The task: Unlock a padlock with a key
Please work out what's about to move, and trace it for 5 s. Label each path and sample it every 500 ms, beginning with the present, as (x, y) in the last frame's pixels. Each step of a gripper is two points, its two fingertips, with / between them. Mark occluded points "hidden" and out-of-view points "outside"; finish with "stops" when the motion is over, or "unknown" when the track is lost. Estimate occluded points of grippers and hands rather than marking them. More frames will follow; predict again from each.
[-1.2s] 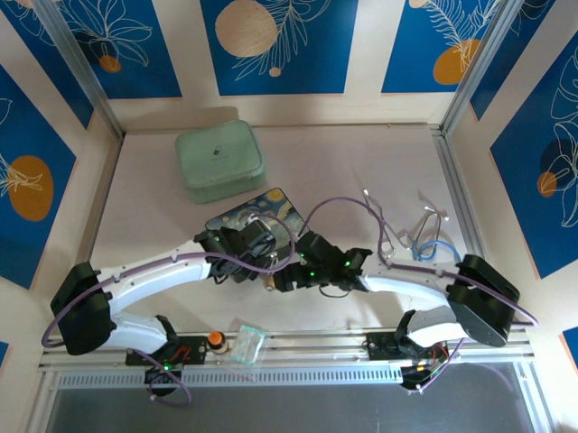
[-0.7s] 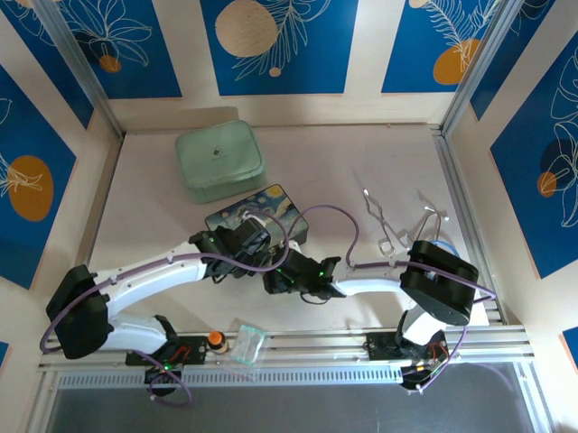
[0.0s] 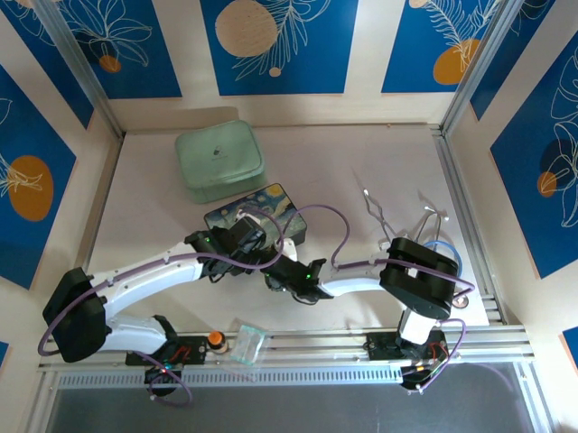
Starry Night tin box: (256, 224) (256, 223) (261, 219) (263, 216) (263, 214) (263, 212) (265, 211) (264, 210) stops
brass padlock with key: hidden hidden (275, 265) hidden hidden hidden hidden hidden (297, 226) (299, 238) (309, 254)
left gripper: (268, 245)/(262, 256) (273, 244)/(266, 255) (287, 239)/(281, 250) (294, 238)/(289, 249) (297, 239)/(291, 249) (298, 240)/(293, 250) (295, 238)/(290, 248) (293, 235)/(288, 245) (293, 235)/(287, 244) (288, 230)/(282, 239) (276, 224)/(269, 232)
right gripper: (263, 268)/(267, 261) (270, 271)/(275, 263) (271, 273)/(276, 265) (275, 269)/(280, 262) (280, 263)/(285, 256) (284, 257)/(289, 250) (285, 251)/(291, 244) (287, 242)/(293, 236) (295, 229)/(301, 223) (297, 242)/(303, 235) (309, 261)/(312, 253)

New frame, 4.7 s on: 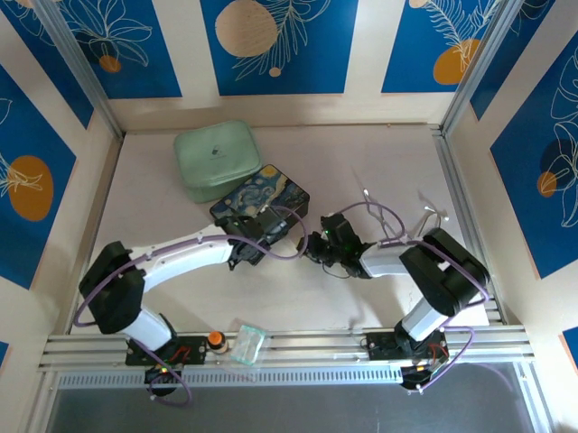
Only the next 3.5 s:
brass padlock with key: (301, 244) (315, 260) (322, 265) stops
left gripper: (285, 226)/(278, 235) (269, 222)/(264, 230) (260, 229)/(255, 236) (245, 230)/(245, 237) (206, 227)/(227, 237) (170, 221)/(211, 225) (153, 218)/(198, 216) (155, 212)/(201, 210)
right gripper: (299, 250)/(303, 243) (315, 268)/(318, 260) (322, 273)/(325, 265) (320, 272)/(322, 263) (317, 262)/(319, 252) (360, 221)/(364, 212) (373, 216)/(376, 207) (366, 217)/(369, 207)

